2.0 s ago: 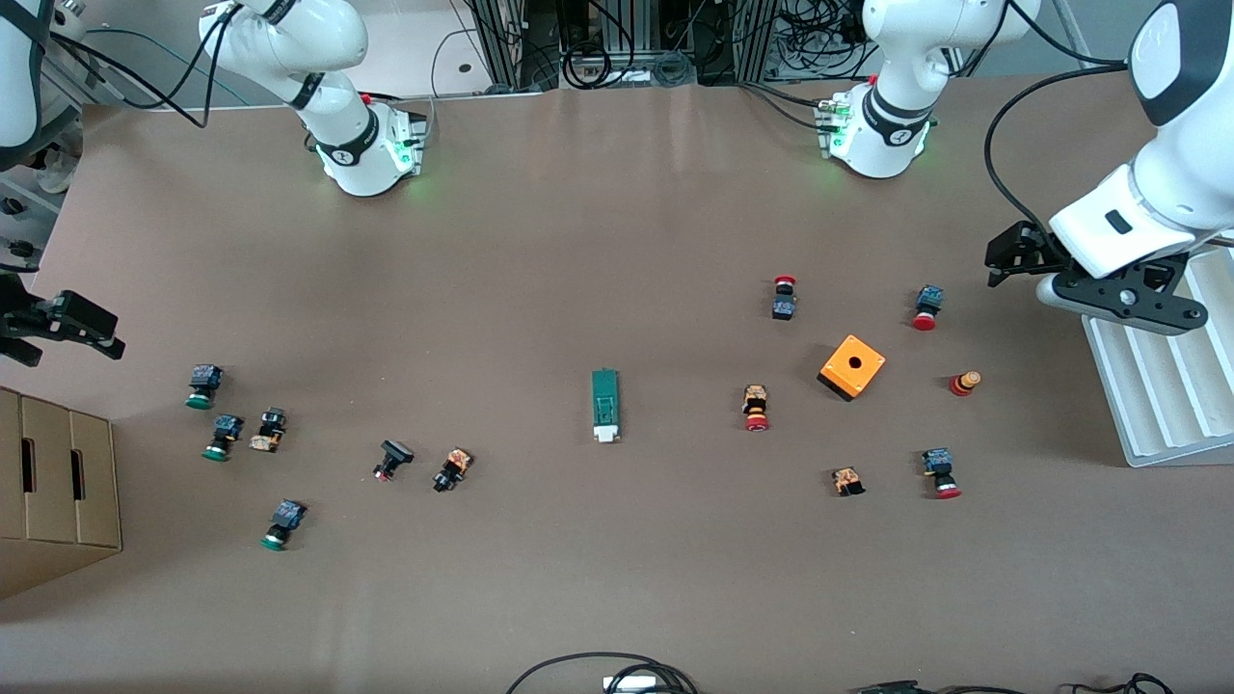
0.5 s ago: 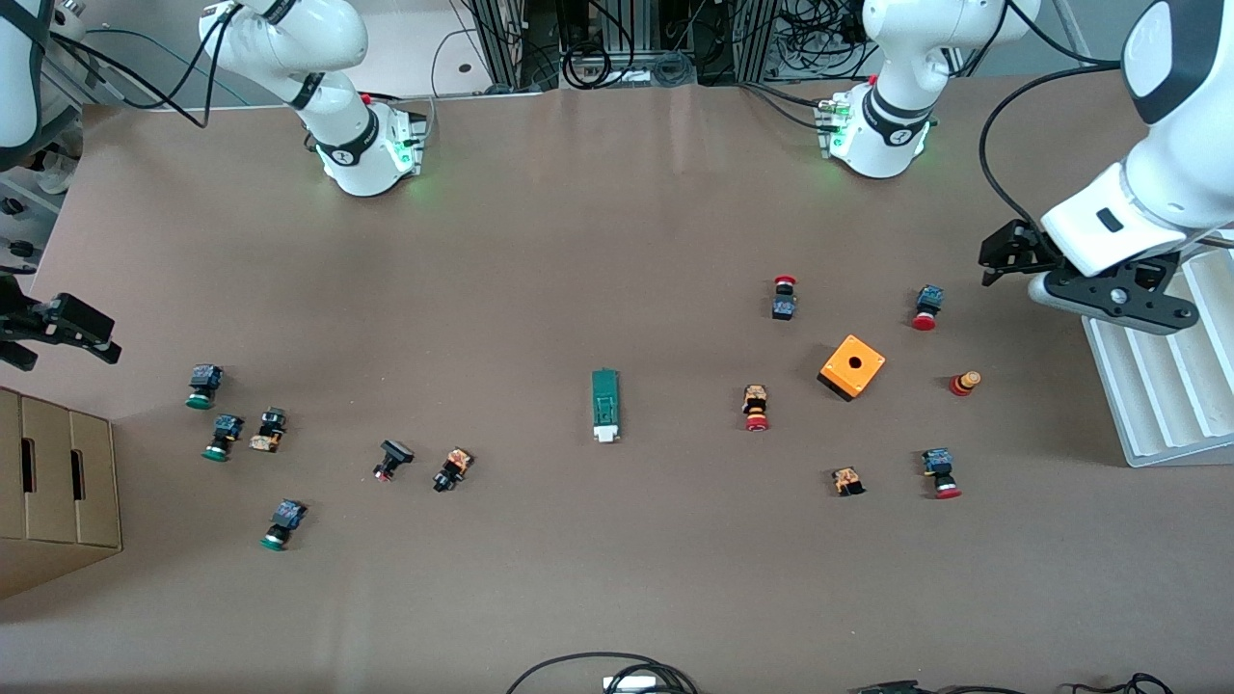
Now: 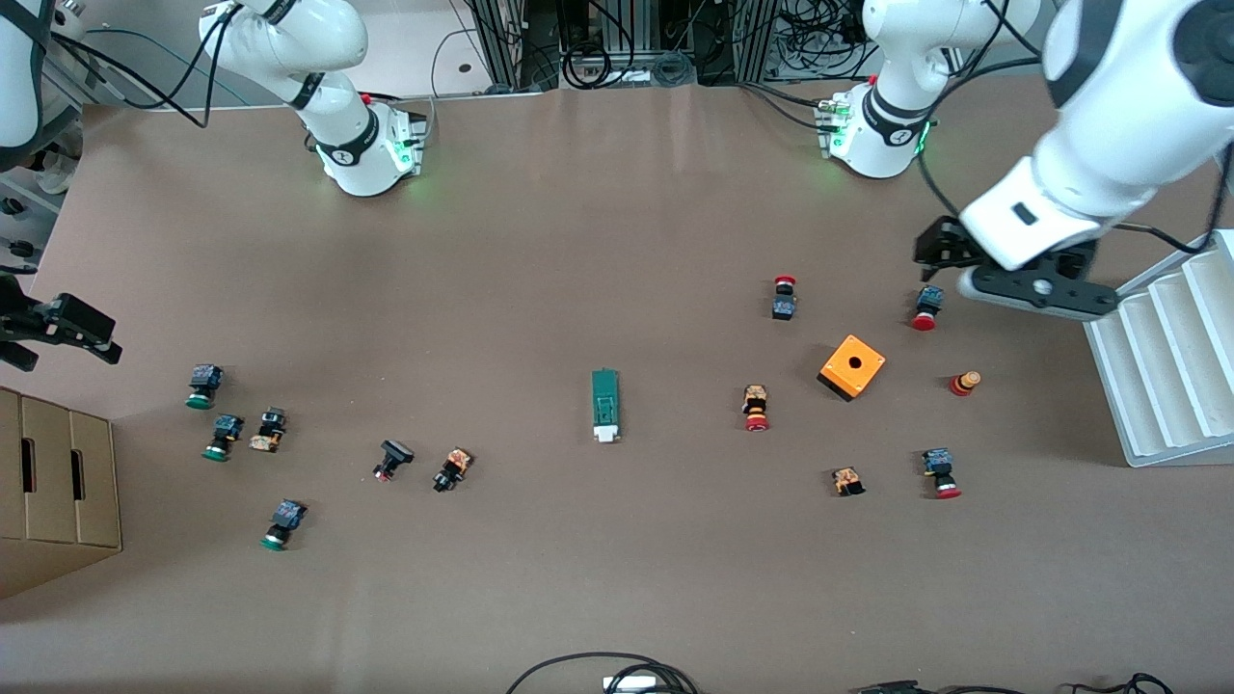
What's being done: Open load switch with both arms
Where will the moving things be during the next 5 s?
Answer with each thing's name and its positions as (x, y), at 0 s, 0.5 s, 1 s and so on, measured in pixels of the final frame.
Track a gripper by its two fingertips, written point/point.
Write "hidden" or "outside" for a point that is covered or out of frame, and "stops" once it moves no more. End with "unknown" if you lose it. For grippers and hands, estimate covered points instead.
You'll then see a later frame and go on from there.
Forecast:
robot's left gripper: (929, 275)/(1006, 290) (867, 271)/(943, 277) (820, 279)/(894, 280) (790, 284)/(862, 279) (760, 290)/(831, 284) (705, 309)/(772, 295) (649, 319)/(709, 298) (609, 330)/(666, 311) (582, 352)/(636, 337) (566, 357)/(617, 347) (571, 359)/(620, 351)
robot's right gripper: (39, 365)/(117, 358) (39, 365)/(117, 358) (39, 365)/(117, 358) (39, 366)/(116, 359) (39, 366)/(116, 359) (39, 366)/(116, 359) (39, 366)/(116, 359) (37, 366)/(114, 359) (31, 365)/(107, 360) (58, 375)/(131, 369) (113, 392)/(179, 385)

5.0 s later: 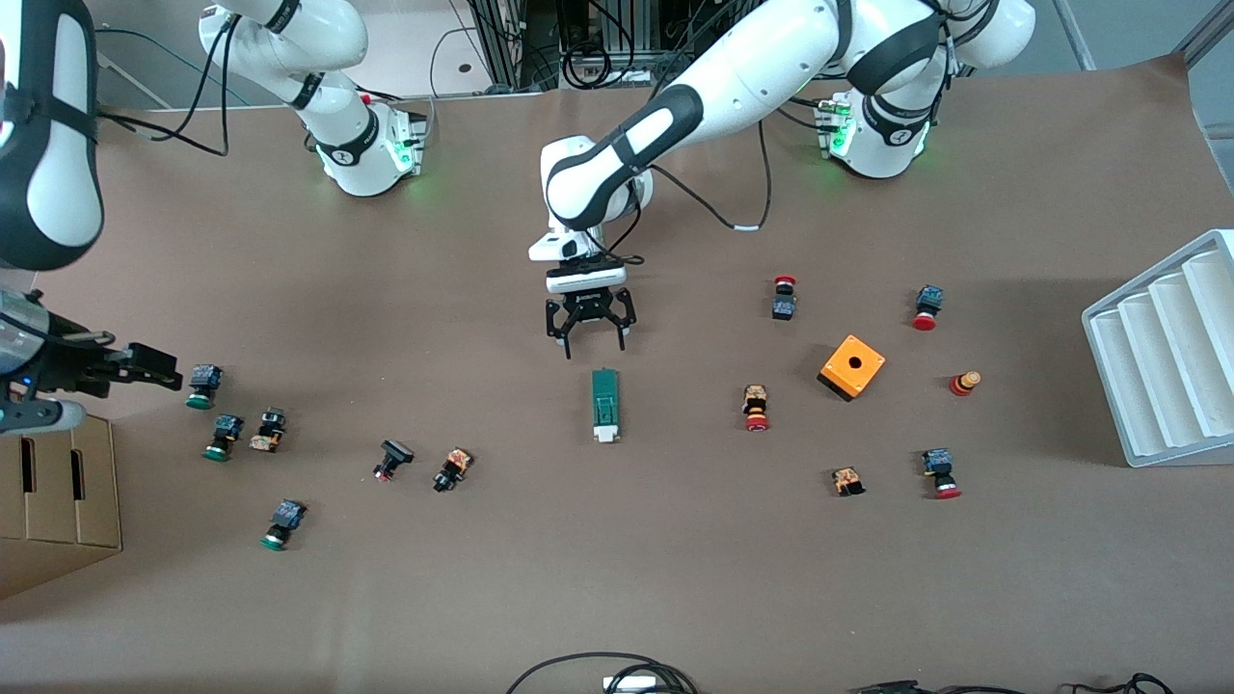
robot's right gripper: (112, 392)/(179, 385) (156, 407)/(219, 405) (251, 404)/(306, 417) (314, 387)/(361, 418) (420, 382)/(455, 430) (496, 386)/(511, 441) (572, 408)/(576, 462) (608, 402)/(609, 453) (605, 412)/(602, 463) (605, 424)/(601, 474) (609, 416)/(606, 458)

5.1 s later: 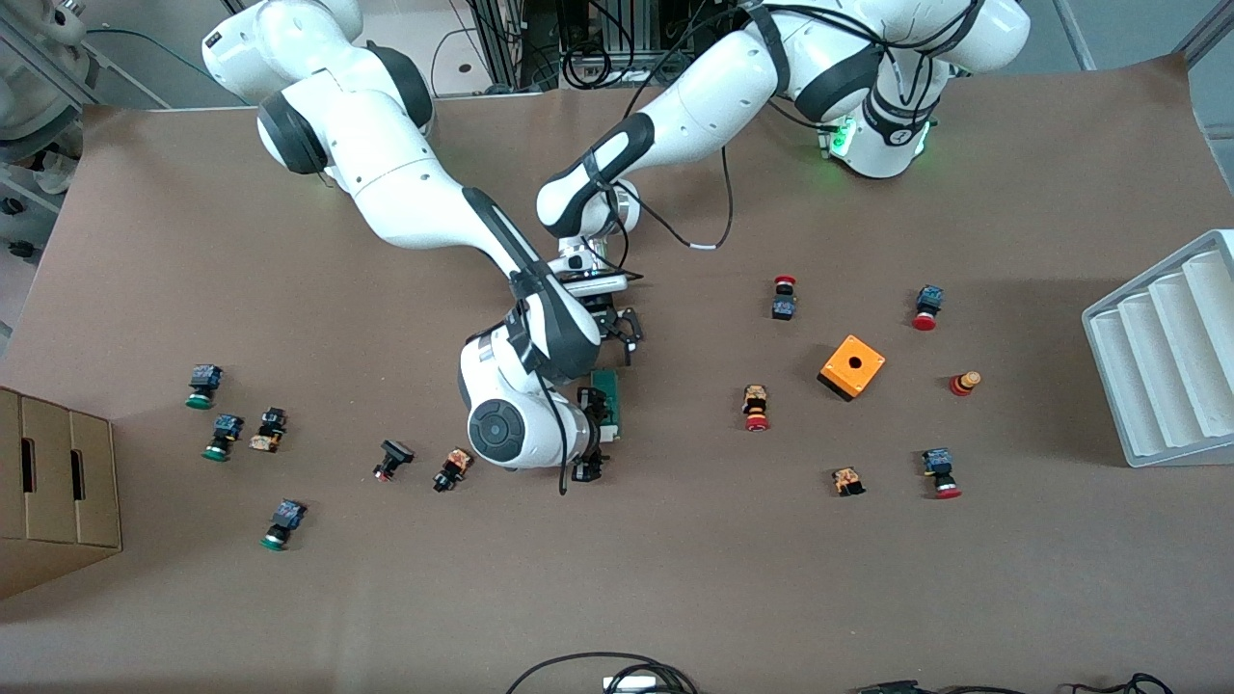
robot's right gripper: (609, 416)/(607, 457) (610, 417)/(607, 456) (612, 422)/(609, 450) (613, 424)/(611, 447) (614, 427)/(612, 443) (614, 427)/(613, 443) (613, 426)/(611, 442) (612, 423)/(611, 439) (614, 415)/(612, 432) (616, 404)/(615, 420) (618, 395)/(617, 411)

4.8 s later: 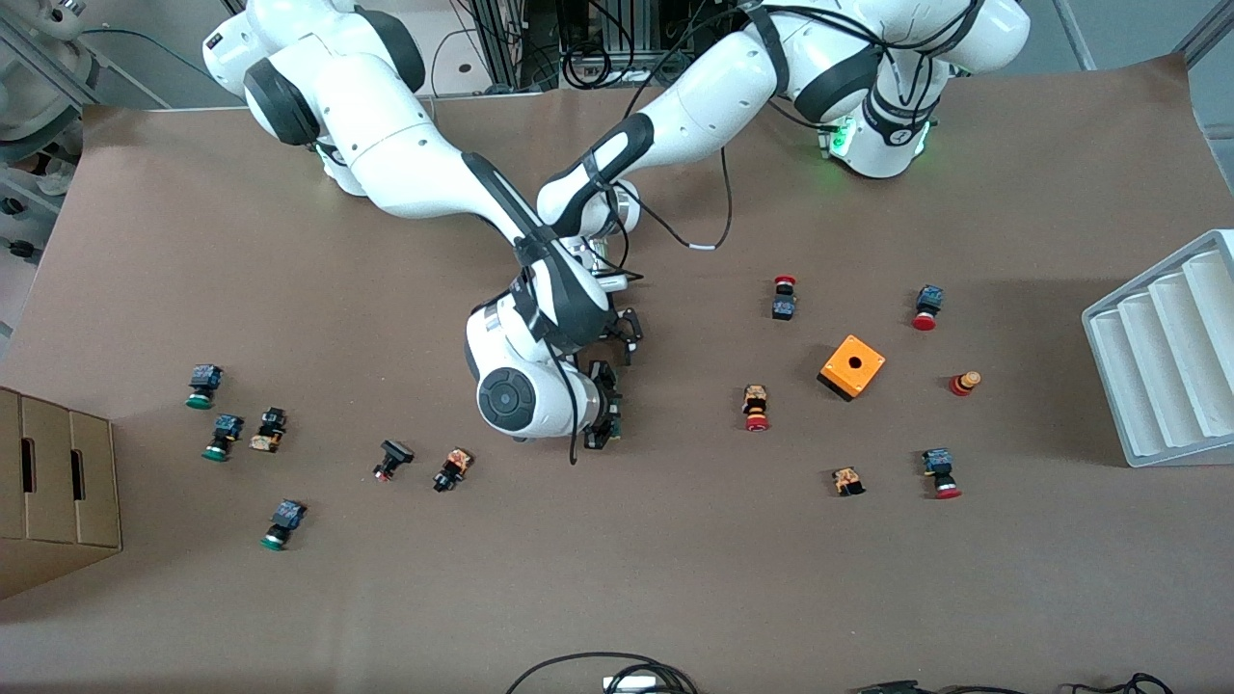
robot's right gripper: (619, 399)/(617, 415) (618, 387)/(617, 403) (614, 380)/(614, 396) (613, 372)/(613, 388) (610, 372)/(610, 387) (609, 371)/(609, 387) (574, 377)/(575, 425) (483, 386)/(498, 444) (358, 377)/(391, 427) (219, 358)/(272, 384) (149, 351)/(212, 362)

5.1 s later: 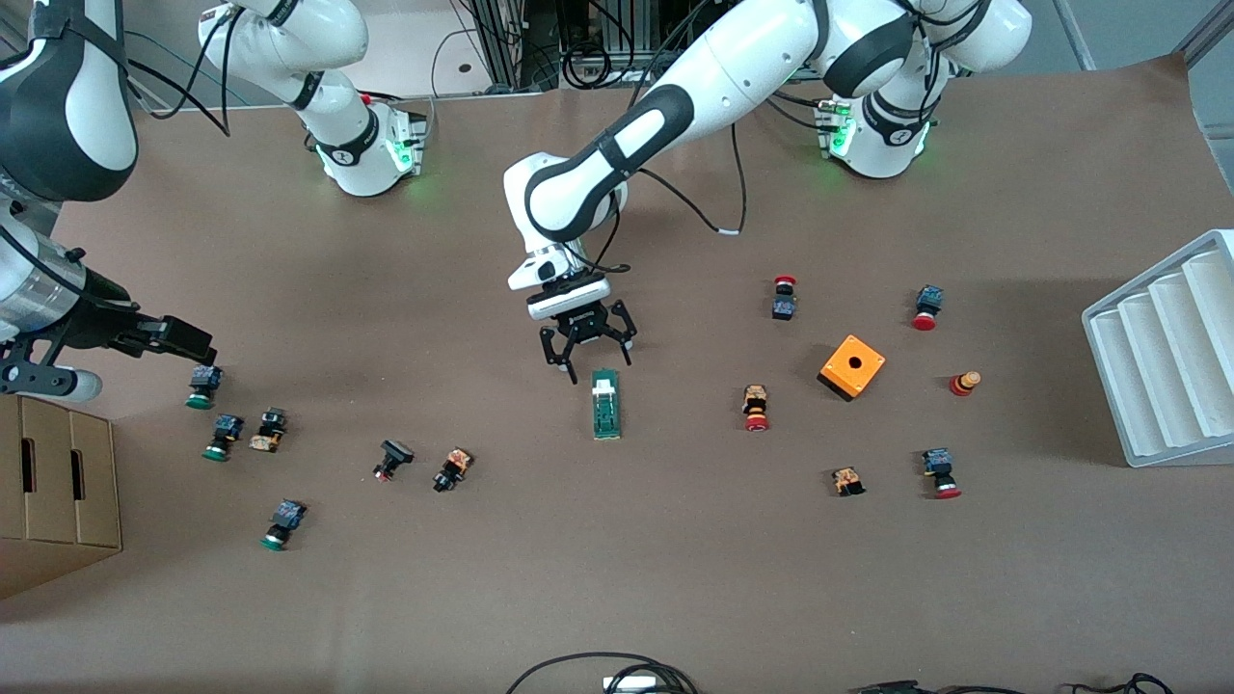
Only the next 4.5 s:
robot's left gripper: (578, 384)/(628, 366) (590, 377)/(642, 361) (610, 370)/(667, 359) (640, 366)/(704, 363) (703, 351)/(773, 357) (773, 332)/(849, 345) (838, 320)/(917, 337) (912, 320)/(993, 341) (987, 309)/(1068, 332) (1031, 292)/(1112, 306)

